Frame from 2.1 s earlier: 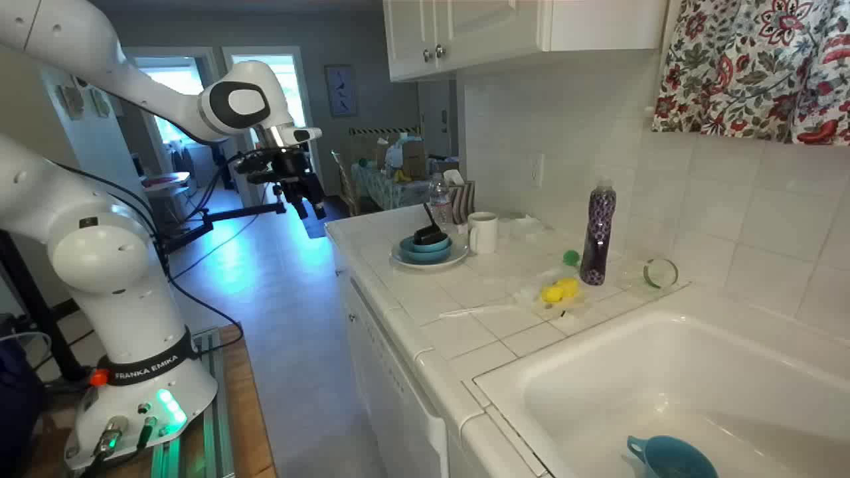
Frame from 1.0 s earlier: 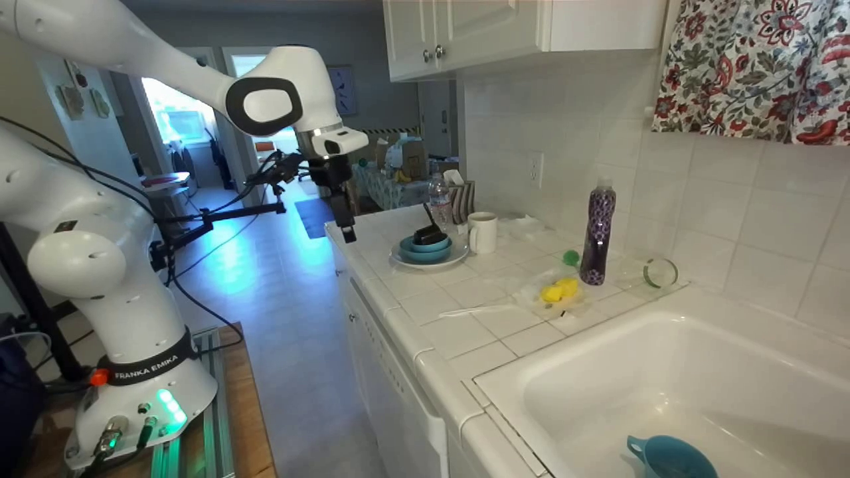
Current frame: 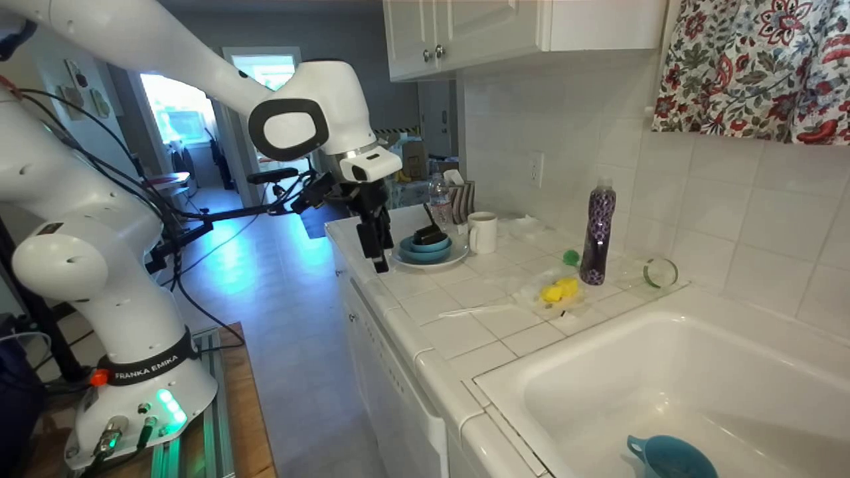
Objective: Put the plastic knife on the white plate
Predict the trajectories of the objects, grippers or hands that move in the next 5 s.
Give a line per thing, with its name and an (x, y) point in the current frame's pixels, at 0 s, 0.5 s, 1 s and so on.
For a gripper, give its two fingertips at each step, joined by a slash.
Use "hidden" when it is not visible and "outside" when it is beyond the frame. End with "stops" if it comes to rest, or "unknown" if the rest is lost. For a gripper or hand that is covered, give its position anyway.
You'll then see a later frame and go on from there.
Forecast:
gripper: (385, 271)/(390, 249) (411, 285)/(413, 263) (437, 303)/(434, 280) (452, 308)/(445, 283) (461, 318)/(453, 293) (464, 320)/(456, 295) (464, 323)/(456, 298) (463, 326)/(455, 301) (464, 328)/(458, 307) (465, 320)/(463, 312) (467, 317)/(466, 313)

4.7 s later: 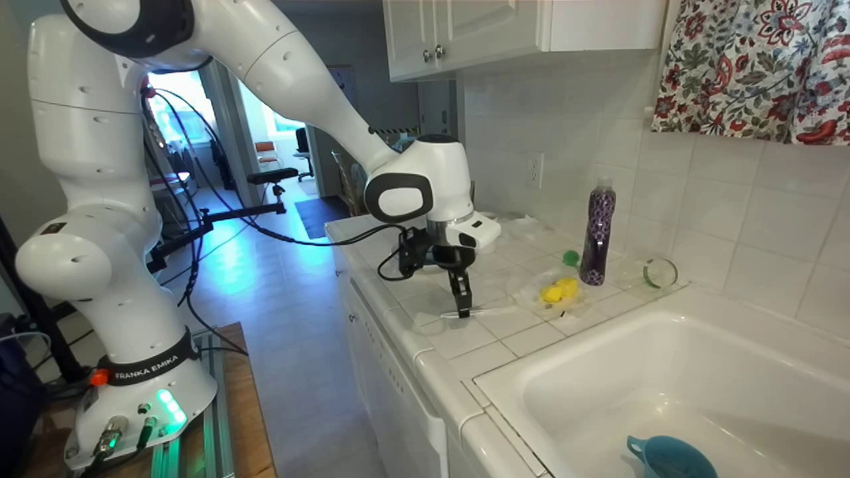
white plastic knife: (478, 312) (479, 294) (477, 272) (461, 247) (451, 238) (449, 241) (447, 247) stops
gripper: (466, 317)/(464, 312) (469, 314)/(468, 310) (463, 278)/(462, 274) (450, 246)/(448, 243) (445, 243)/(443, 241) (442, 246)/(441, 243) (439, 252)/(438, 250) stops

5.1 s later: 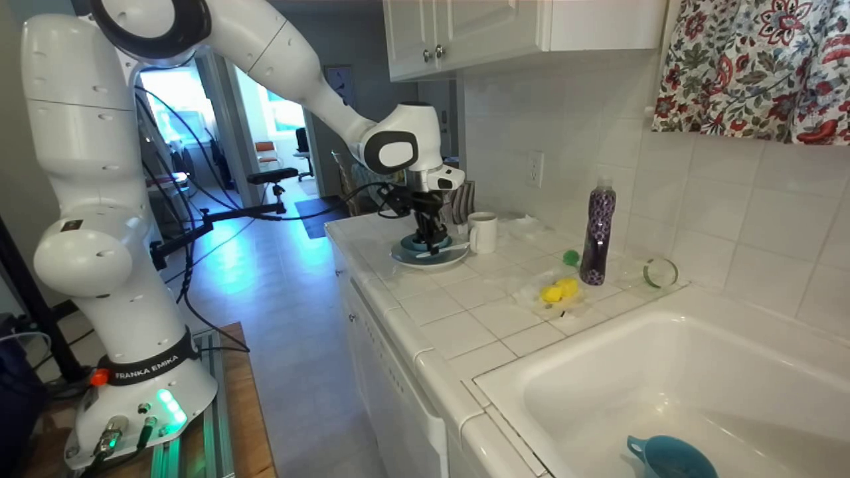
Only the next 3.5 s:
gripper: (436, 254)/(433, 252) (436, 257)/(434, 255) (437, 259)/(435, 257) (436, 259)/(434, 257) (433, 258)/(431, 256) (436, 261)/(427, 252) (440, 262)/(428, 251) (419, 257)/(409, 248)

